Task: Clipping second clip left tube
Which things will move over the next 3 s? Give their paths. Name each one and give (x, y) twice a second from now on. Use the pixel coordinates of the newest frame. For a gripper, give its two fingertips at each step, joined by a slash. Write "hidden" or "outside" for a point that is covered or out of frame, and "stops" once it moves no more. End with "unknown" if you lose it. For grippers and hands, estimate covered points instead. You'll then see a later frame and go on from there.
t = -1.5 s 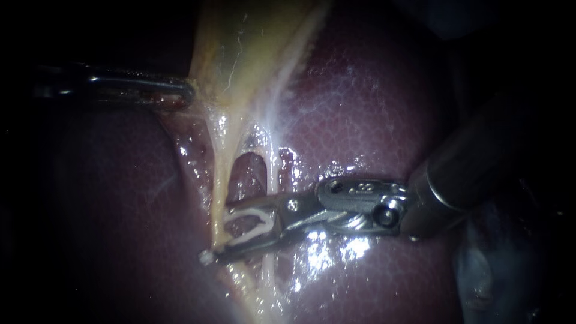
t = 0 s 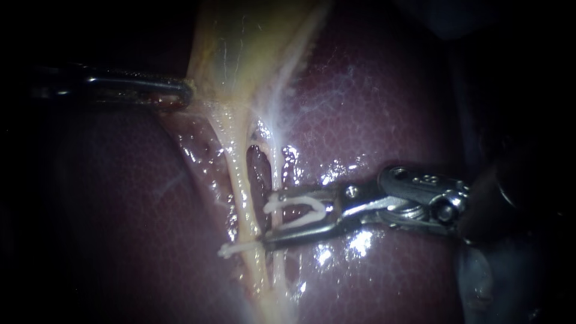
white surgical clip: (279, 221) (269, 225) (260, 229) (250, 231) (245, 229) (249, 238) (253, 249)
right gripper: (269, 200)/(225, 250) (252, 209)/(223, 253) (234, 218)/(222, 257) (218, 223)/(219, 257) (211, 219)/(215, 252) (210, 226)/(213, 250) (208, 230)/(210, 244)

